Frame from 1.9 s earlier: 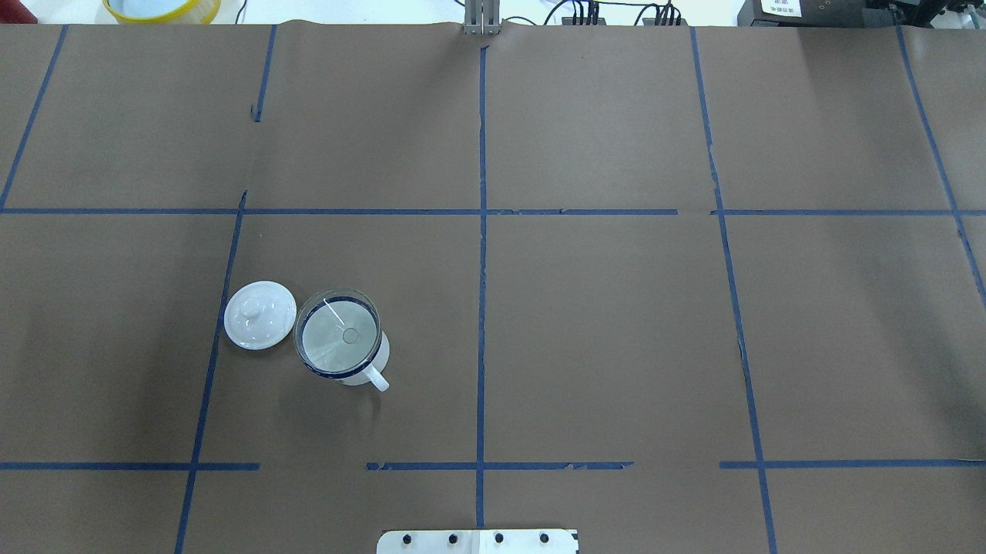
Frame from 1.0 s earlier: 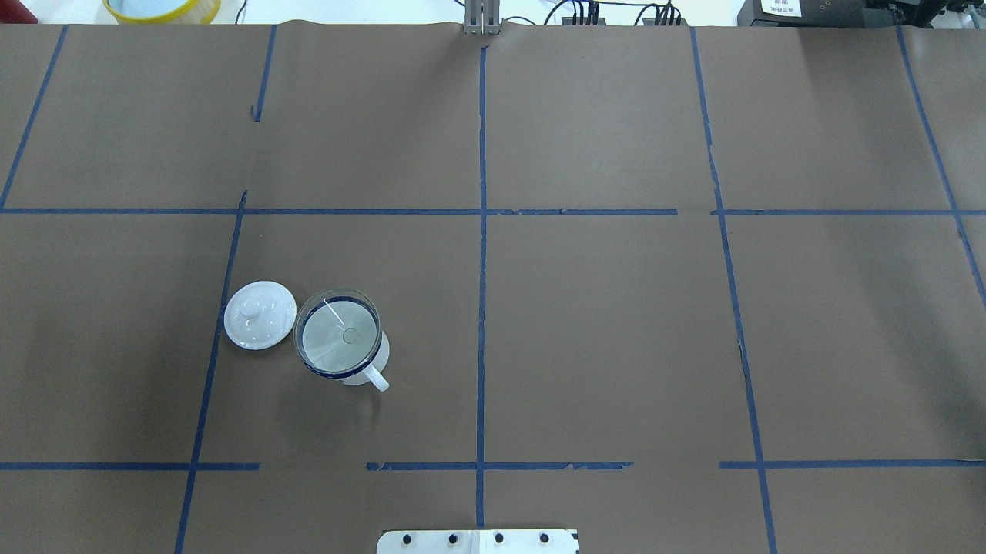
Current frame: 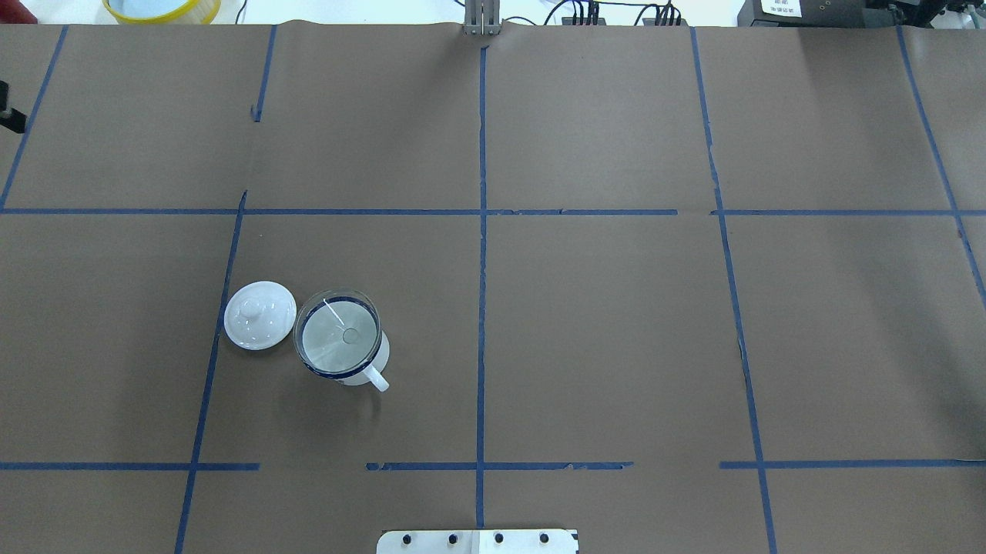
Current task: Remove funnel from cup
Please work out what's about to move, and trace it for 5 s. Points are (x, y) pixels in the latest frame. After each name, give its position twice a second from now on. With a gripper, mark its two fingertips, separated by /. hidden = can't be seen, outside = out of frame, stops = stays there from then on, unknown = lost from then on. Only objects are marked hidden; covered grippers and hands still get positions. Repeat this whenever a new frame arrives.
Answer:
clear glass funnel: (339, 332) (339, 332) (339, 332) (339, 332) (339, 332) (339, 332) (338, 332) (325, 331) (285, 281) (285, 225) (285, 170)
robot's left gripper: outside/(17, 127) (137, 190)/(211, 177) (245, 257)/(317, 245) (301, 291)/(371, 280) (339, 322)/(404, 309) (347, 331)/(407, 319) (370, 323)/(386, 320) (369, 319)/(373, 318) (333, 268)/(337, 266) (324, 167)/(328, 165) (315, 90)/(317, 86)

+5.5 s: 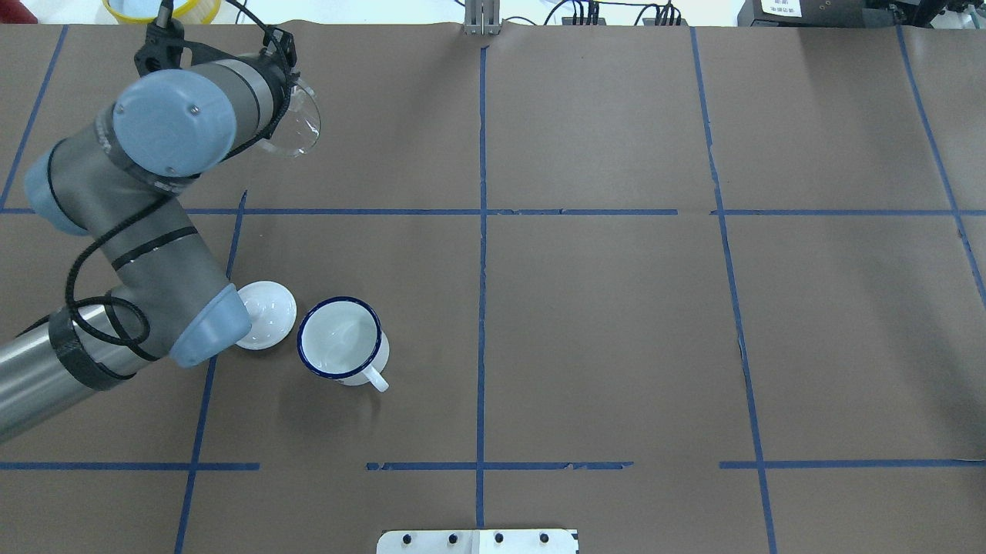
clear glass funnel: (285, 117) (308, 149) (314, 154) stops
robot's left gripper: (292, 79)/(293, 75) (312, 120)/(312, 116) (314, 117)/(315, 114) (313, 114)/(313, 110) (314, 116)/(315, 113) (318, 125)/(319, 121) (322, 159)/(330, 128) (325, 156)/(345, 109) (281, 156)/(310, 109) (233, 195)/(284, 163) (215, 234)/(273, 217)

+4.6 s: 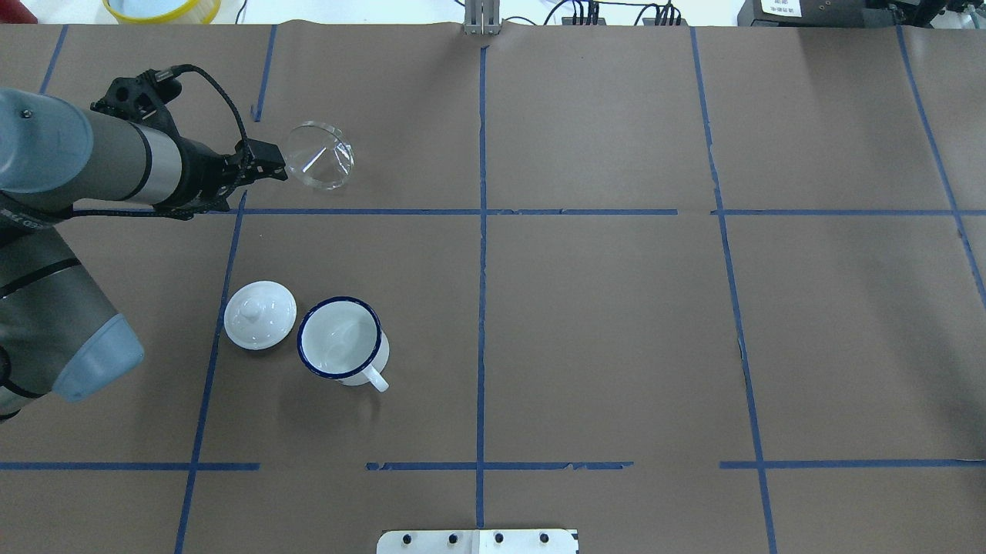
robot's left gripper: (229, 202)/(282, 173) (218, 245)/(277, 229) (236, 299)/(294, 289) (230, 304)/(288, 294) (229, 303)/(282, 294) (238, 300)/(275, 293) (244, 298)/(265, 294) (248, 291)/(248, 291) (228, 297)/(264, 293) (223, 299)/(273, 292) (226, 300)/(272, 293)

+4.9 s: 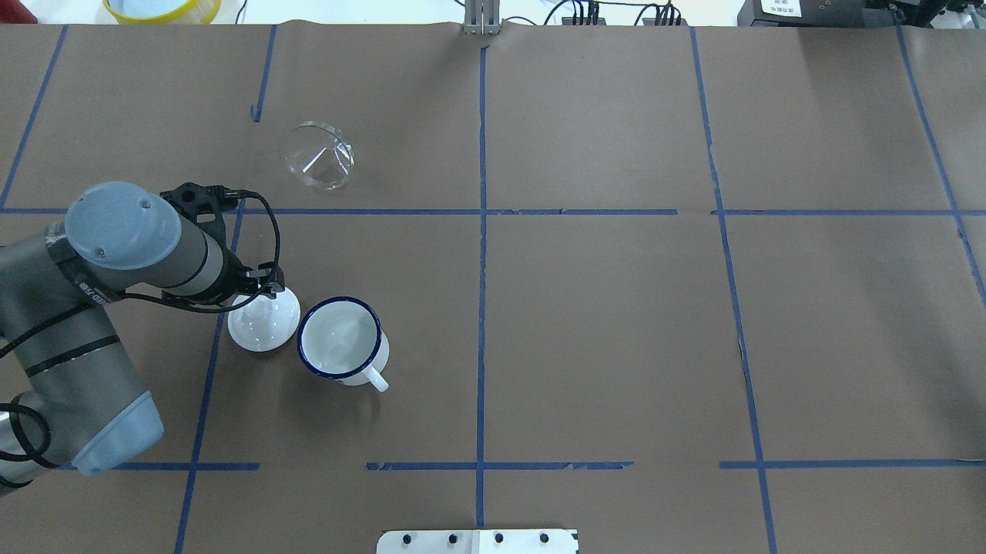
robot's left gripper: (225, 299)/(272, 293) (228, 300)/(273, 294) (229, 300)/(273, 295) (232, 300)/(276, 295) (234, 300)/(277, 294) (233, 301)/(276, 295) (234, 302)/(276, 296) (237, 302)/(275, 297) (243, 307)/(272, 303) (247, 305)/(269, 302) (236, 298)/(260, 296)

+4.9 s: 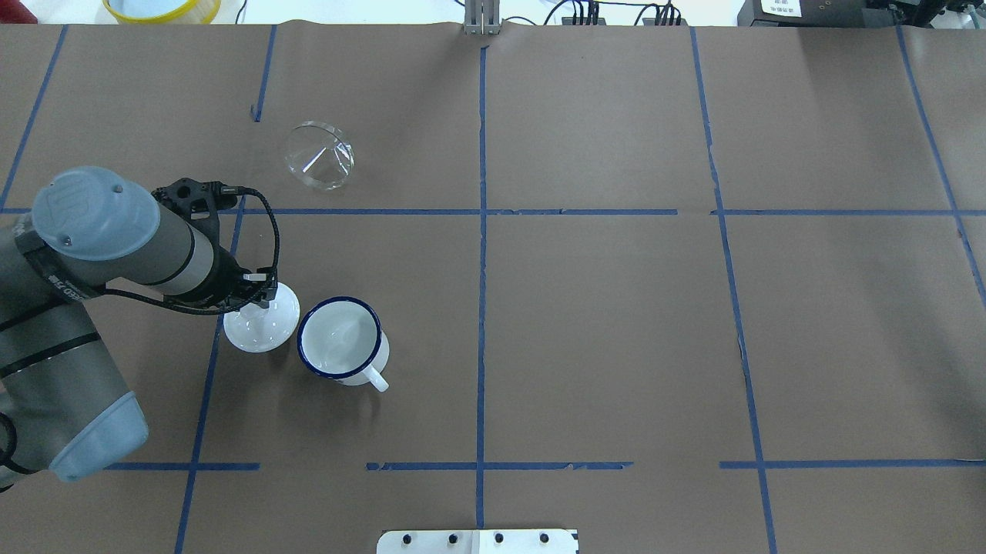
white round lid: (262, 317) (259, 288) (276, 281) (321, 320) (329, 328) (335, 334) stops
robot's left gripper: (242, 303)/(265, 301) (224, 260)/(250, 258) (253, 266)/(279, 262) (299, 307)/(325, 300) (314, 319)/(340, 312) (313, 319)/(339, 312) (312, 319)/(338, 313) (291, 321)/(355, 305) (290, 312)/(359, 294) (241, 228)/(312, 216) (65, 142)/(139, 145)

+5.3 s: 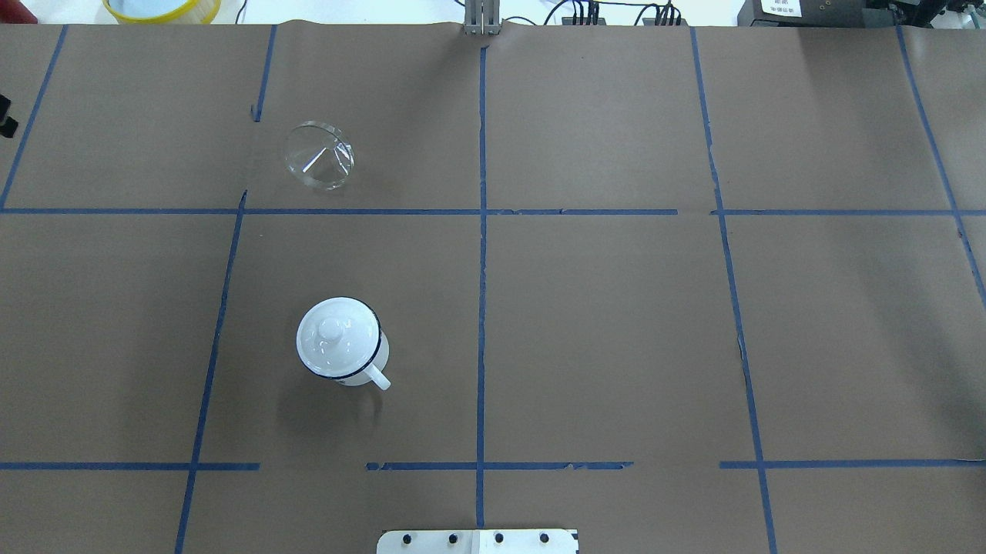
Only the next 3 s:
robot's left gripper: outside/(14, 132) outside outside outside stops

